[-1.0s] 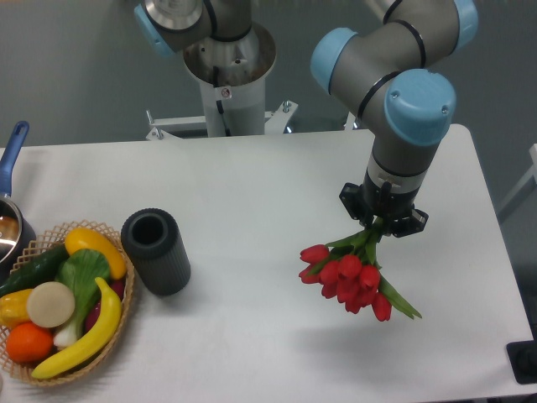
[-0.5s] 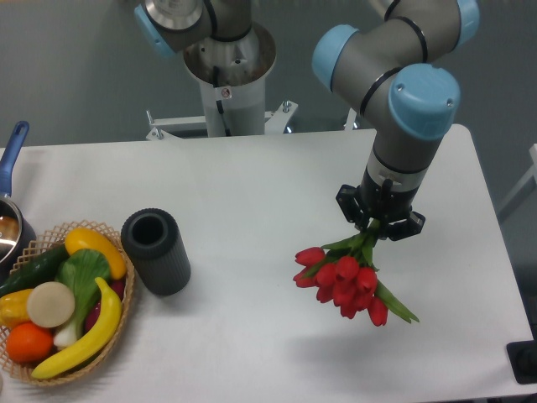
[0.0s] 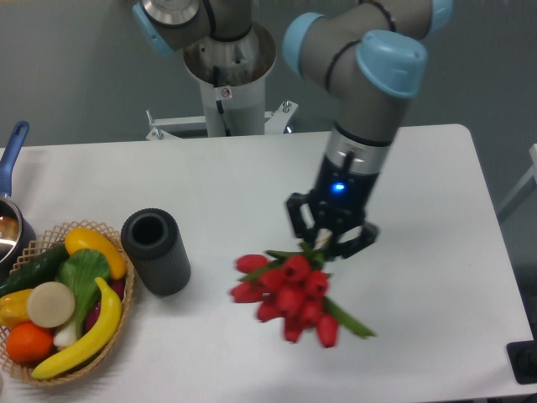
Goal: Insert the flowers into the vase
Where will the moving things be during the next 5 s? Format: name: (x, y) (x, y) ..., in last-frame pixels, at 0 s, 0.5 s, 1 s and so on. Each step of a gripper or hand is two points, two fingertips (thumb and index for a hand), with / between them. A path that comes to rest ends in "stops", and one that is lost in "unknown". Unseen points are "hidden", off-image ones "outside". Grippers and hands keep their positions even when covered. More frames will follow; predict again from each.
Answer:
red tulip bouquet: (294, 289) (180, 261) (126, 194) (108, 156) (107, 156) (112, 168) (117, 179) (123, 197) (139, 214) (142, 217) (145, 220)
gripper: (314, 266)/(314, 266) (205, 270)/(204, 269) (148, 223)/(146, 221) (112, 191)/(110, 188) (107, 190)/(105, 186) (113, 200)/(110, 195) (118, 208)/(115, 201) (130, 227)/(122, 213) (145, 244)/(126, 211) (154, 247)/(127, 201) (160, 252)/(133, 208)

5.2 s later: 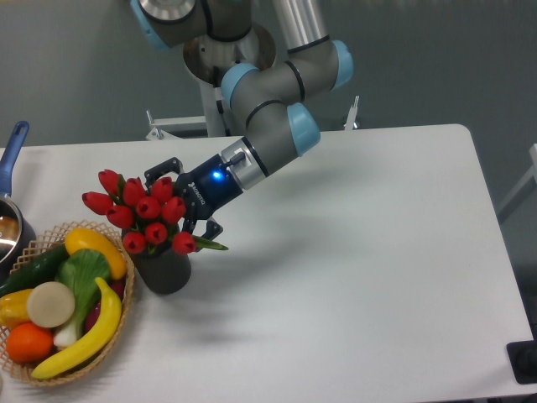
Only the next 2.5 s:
red tulip bouquet: (147, 221) (158, 219) (177, 228) (175, 232) (175, 232) (176, 228)
dark grey ribbed vase: (157, 252) (161, 253) (188, 260) (188, 260) (188, 260) (189, 253)
human hand: outside outside (164, 383)/(175, 380) (159, 401)/(171, 395) (159, 322)/(210, 296) (166, 276)/(224, 264)
gripper: (160, 252)/(133, 208) (179, 244)/(149, 202) (214, 226)/(177, 190) (224, 228)/(186, 194) (294, 201)/(252, 182) (393, 209)/(345, 194)

